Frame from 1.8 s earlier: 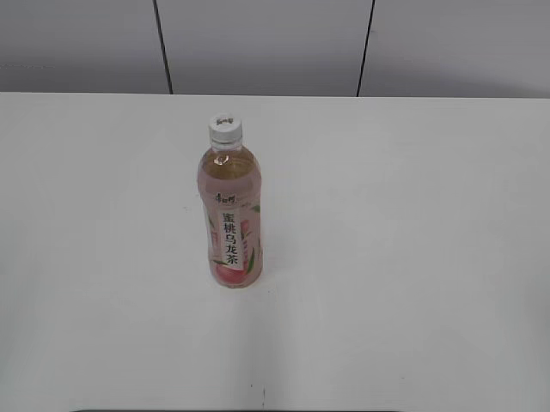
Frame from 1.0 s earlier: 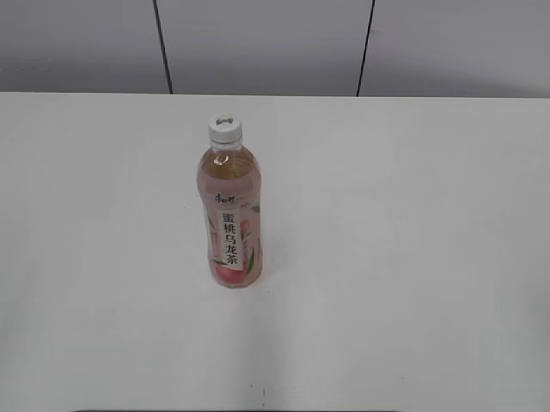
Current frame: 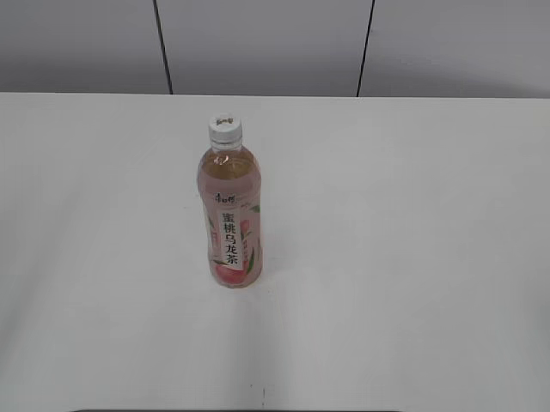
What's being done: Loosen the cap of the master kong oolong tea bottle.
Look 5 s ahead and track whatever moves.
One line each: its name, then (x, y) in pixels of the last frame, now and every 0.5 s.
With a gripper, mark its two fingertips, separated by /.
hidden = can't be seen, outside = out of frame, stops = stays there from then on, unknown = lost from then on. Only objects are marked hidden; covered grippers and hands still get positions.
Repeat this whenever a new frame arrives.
robot's left gripper: outside outside outside/(12, 39) (67, 97)/(104, 103) (108, 139)/(140, 146) (128, 182)/(157, 196) (153, 190)/(187, 219) (191, 152)/(221, 184) (209, 156)/(235, 186) (237, 152)/(262, 184) (236, 154)/(262, 184)

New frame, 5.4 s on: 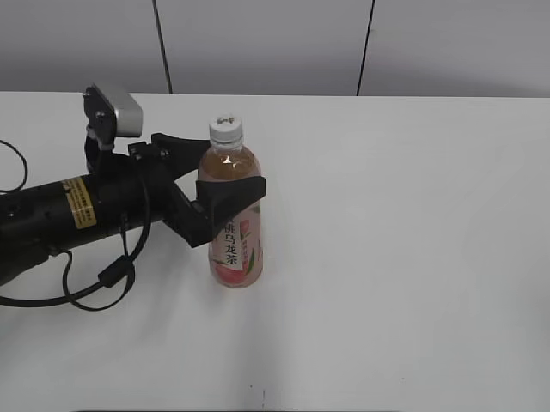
peach oolong tea bottle: (231, 210) (231, 210) (231, 209) (230, 209) (230, 209) (230, 209) (232, 210) (240, 224) (246, 234) stops
white bottle cap: (226, 128) (225, 127) (224, 125) (223, 124) (223, 124) (223, 125) (225, 128) (235, 143) (242, 154) stops
robot's left gripper: (230, 154)/(258, 181) (231, 156)/(258, 183) (235, 160)/(257, 182) (235, 160)/(257, 182) (235, 160)/(257, 182) (235, 160)/(257, 182) (238, 163)/(259, 186) (248, 172)/(266, 199) (258, 186)/(273, 218) stops
robot's right gripper: outside outside outside outside outside outside outside outside (389, 81)/(417, 52) (267, 72)/(290, 46) (221, 90)/(249, 72)

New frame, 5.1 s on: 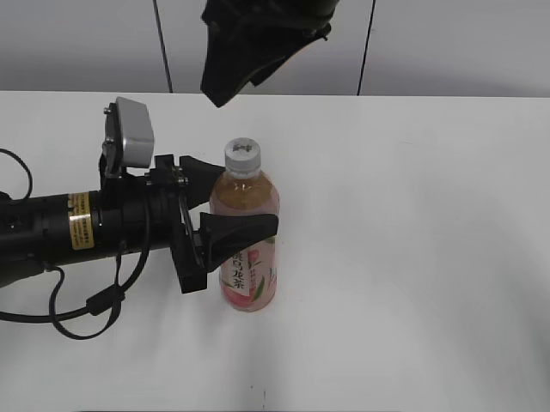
robot's right gripper: (216, 97)/(247, 79) (207, 115)/(248, 100) (211, 137)/(255, 125) (212, 146)/(257, 137) (214, 155)/(259, 146) (215, 160)/(257, 151) (223, 159)/(252, 152) (225, 162)/(250, 150) (230, 166)/(245, 147) (237, 169)/(237, 145) (245, 169)/(229, 145)

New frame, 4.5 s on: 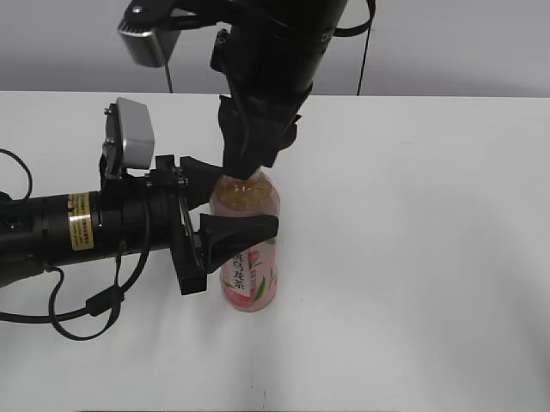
robot's right gripper: (237, 169)/(238, 145) (245, 169)/(230, 145) (249, 167)/(222, 148) (251, 163)/(219, 151) (251, 164)/(219, 151) (249, 170)/(212, 147) (248, 177)/(213, 140) (226, 159)/(212, 116) (203, 136)/(214, 97) (201, 97)/(250, 80) (178, 105)/(239, 99)

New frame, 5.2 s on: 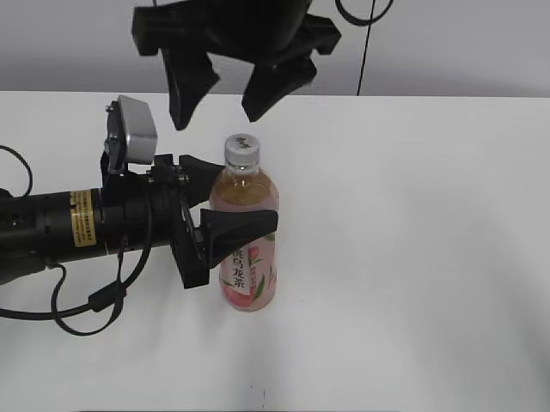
robot's right gripper: (183, 117)/(244, 110) (220, 140)/(275, 128) (215, 151)/(266, 140) (225, 161)/(254, 153) (227, 164)/(252, 152) (234, 168)/(246, 148) (239, 171)/(241, 147) (244, 172)/(235, 148) (245, 174)/(226, 151) (248, 173)/(225, 152) (252, 171)/(228, 149)

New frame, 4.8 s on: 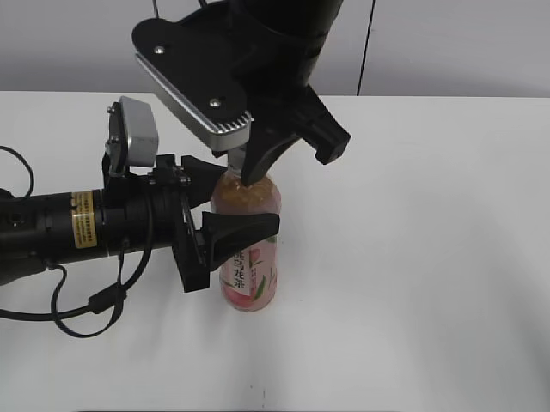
white bottle cap: (245, 152) (245, 152) (245, 152) (244, 150) (243, 148) (243, 147) (243, 145) (241, 136) (254, 121) (311, 95) (384, 111)
robot's right gripper: (250, 172)/(227, 151) (253, 170)/(229, 149) (253, 170)/(229, 149) (253, 170)/(229, 147) (261, 166)/(235, 140) (261, 166)/(235, 139) (259, 159)/(233, 131) (254, 156)/(234, 134) (263, 135)/(245, 112) (316, 109)/(308, 87) (394, 121)/(397, 104)

